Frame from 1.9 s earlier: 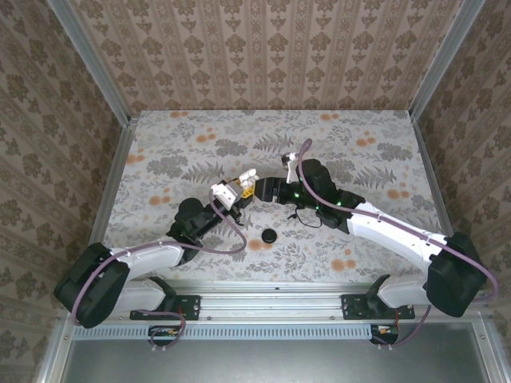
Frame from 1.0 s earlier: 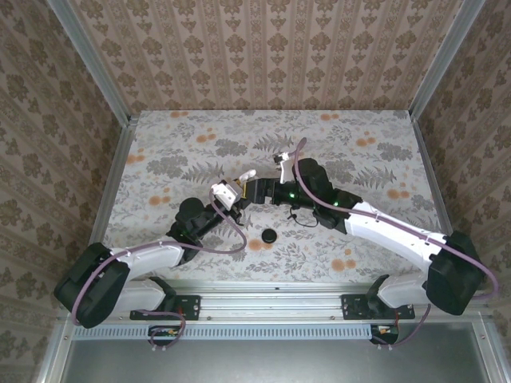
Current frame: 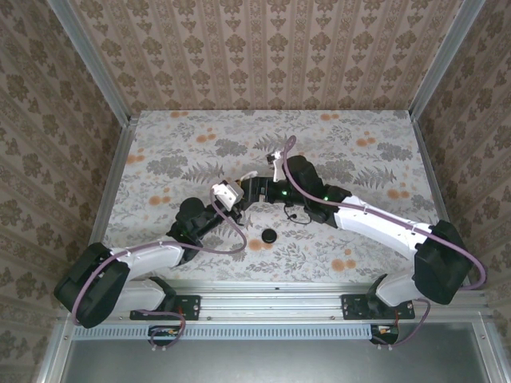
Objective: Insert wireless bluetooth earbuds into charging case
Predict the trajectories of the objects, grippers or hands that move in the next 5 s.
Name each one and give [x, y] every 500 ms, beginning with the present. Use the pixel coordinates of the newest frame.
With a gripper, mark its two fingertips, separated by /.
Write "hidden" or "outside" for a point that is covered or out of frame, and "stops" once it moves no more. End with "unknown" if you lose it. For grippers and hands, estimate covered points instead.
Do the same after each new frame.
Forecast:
white charging case: [249, 179] [248, 178] [248, 178] [247, 176] [223, 182] [199, 188] [185, 191] [179, 193] [174, 195] stops
robot's left gripper: [251, 182]/[255, 187] [251, 182]/[255, 186] [251, 182]/[255, 186] [247, 178]/[251, 182] [233, 181]/[238, 183] [197, 188]/[203, 189] [180, 196]/[185, 196] [176, 195]/[182, 194] [172, 197]/[177, 196] stops
robot's right gripper: [241, 187]/[259, 185] [247, 186]/[265, 185] [245, 189]/[262, 187] [250, 188]/[265, 187] [259, 207]/[274, 206] [245, 226]/[263, 238] [228, 234]/[237, 247] [223, 242]/[231, 253] [225, 242]/[233, 253] [228, 245]/[234, 253] [230, 244]/[233, 249]

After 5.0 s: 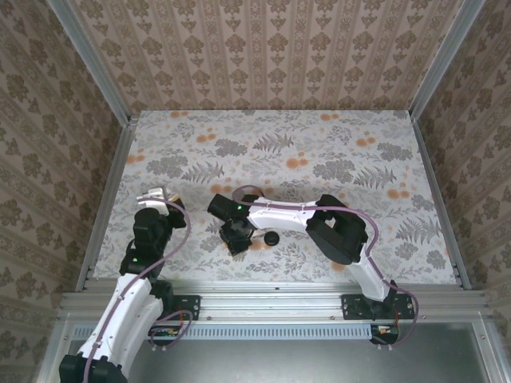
white charging case: [172, 196] [192, 197] [212, 199] [226, 198] [228, 195] stops
white earbud: hidden hidden hidden [239, 187] [233, 194] [230, 195] hidden hidden hidden hidden hidden
robot's left gripper: [171, 199]/[176, 198] [181, 198]/[186, 198] [212, 200]/[216, 202] [227, 202]/[231, 205] [230, 198]/[234, 202] [233, 198]/[236, 202] [232, 196]/[235, 200] [231, 195]/[235, 199] [232, 195]/[236, 200] [232, 199]/[236, 203] [233, 200]/[236, 204]
robot's right gripper: [230, 246]/[233, 251] [245, 227]/[248, 232] [256, 178]/[260, 180] [241, 184]/[245, 183] [234, 191]/[238, 189] [229, 194]/[233, 192] [227, 195]/[231, 193] [231, 189]/[240, 185] [291, 178]/[304, 179] [333, 207]/[343, 198] [356, 216]/[355, 202]

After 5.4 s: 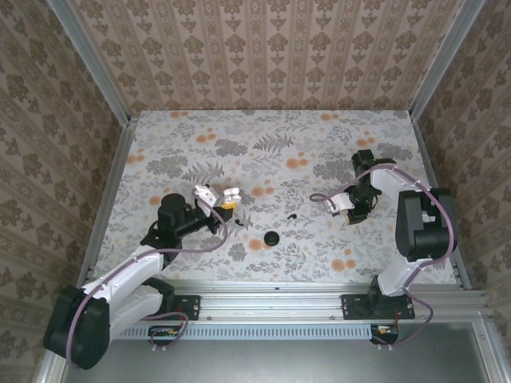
white earbud: [348, 218] [347, 219] [347, 219] hidden hidden hidden hidden [315, 241] stops
robot's left gripper: [232, 199]/[236, 203] [229, 197]/[233, 201] [230, 197]/[233, 201] [230, 198]/[234, 202] [233, 199]/[236, 203] [242, 196]/[246, 200] [238, 195]/[241, 198] [236, 197]/[240, 201] stops
robot's right gripper: [348, 221]/[343, 209] [347, 220]/[342, 209] [347, 222]/[343, 215] [346, 218]/[345, 216] [342, 200]/[342, 199] [316, 212]/[316, 212] [314, 241]/[314, 240] [302, 219]/[306, 210] [311, 227]/[324, 228] [311, 238]/[322, 241] [313, 241]/[321, 243]

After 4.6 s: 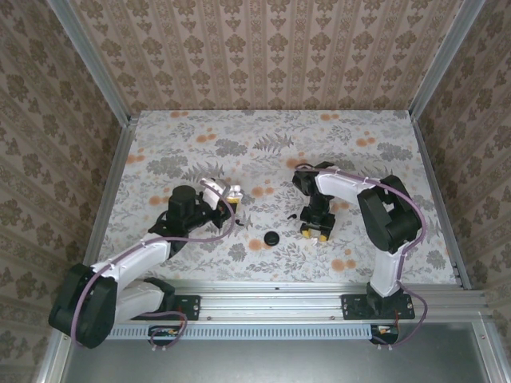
white charging case: [235, 193] [235, 193] [237, 194] [248, 194] [252, 191] [252, 188] [253, 186] [254, 185] [255, 184] [257, 184] [250, 178]
robot's left gripper: [234, 196]/[238, 199] [234, 196]/[238, 199] [237, 197]/[241, 200] [251, 197]/[254, 201] [257, 194]/[259, 197] [257, 190]/[259, 194] [256, 189]/[259, 193] [255, 187]/[258, 191] [258, 186]/[260, 191] [261, 186]/[262, 191] [257, 183]/[259, 187]
robot's right gripper: [311, 238]/[322, 241] [313, 241]/[321, 243] [312, 232]/[318, 234] [274, 193]/[281, 194] [260, 181]/[266, 180] [260, 183]/[266, 182] [259, 185]/[265, 183] [254, 185]/[267, 182] [264, 170]/[275, 167] [256, 178]/[264, 178] [259, 175]/[262, 174]

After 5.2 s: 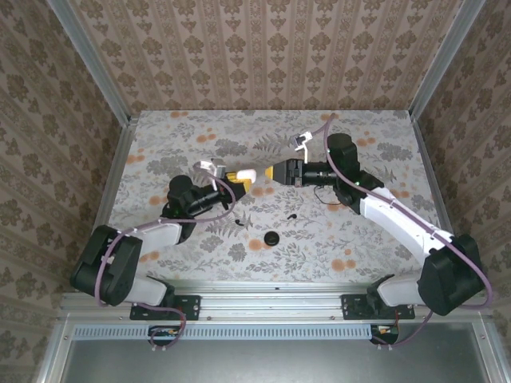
white charging case: [247, 176] [220, 194] [210, 201] [209, 200] [209, 200] hidden hidden hidden hidden hidden [209, 200]
round black charging case: [271, 238] [271, 238] [271, 238] [273, 238] [275, 238] hidden [247, 208] [245, 206] [245, 198] [249, 181] [252, 168]
robot's left gripper: [247, 176]/[250, 179] [214, 189]/[216, 187] [212, 202]/[215, 198] [201, 210]/[209, 199] [190, 215]/[200, 204] [219, 203]/[227, 197] [237, 196]/[243, 193] [244, 203]/[249, 201] [245, 198]/[247, 198] [245, 179]/[246, 180] [251, 168]/[251, 169]
robot's right gripper: [267, 172]/[272, 172] [269, 217]/[285, 218] [262, 236]/[282, 234] [264, 243]/[283, 239] [270, 240]/[282, 236] [256, 208]/[264, 199] [245, 213]/[250, 200] [244, 210]/[249, 198] [250, 209]/[258, 191] [263, 182]/[271, 174] [257, 177]/[259, 174]

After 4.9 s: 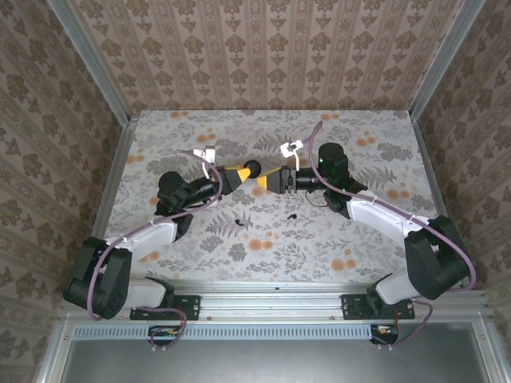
round black charging case: [252, 168] [256, 168] [261, 178] [262, 191] [262, 204] [261, 214] [255, 215] [256, 213] stops
robot's left gripper: [248, 168]/[249, 169] [253, 168]/[253, 169] [253, 172]/[254, 176] [242, 186]/[248, 195] [242, 205]/[246, 218] [244, 211]/[247, 226] [253, 215]/[254, 224] [256, 215]/[256, 220] [258, 214]/[259, 218] stops
robot's right gripper: [258, 180]/[261, 177] [258, 171]/[259, 169] [264, 180]/[264, 178] [271, 195]/[272, 192] [268, 209]/[268, 204] [265, 216]/[264, 211] [258, 217]/[256, 212] [261, 219]/[259, 208] [263, 212]/[262, 206] stops

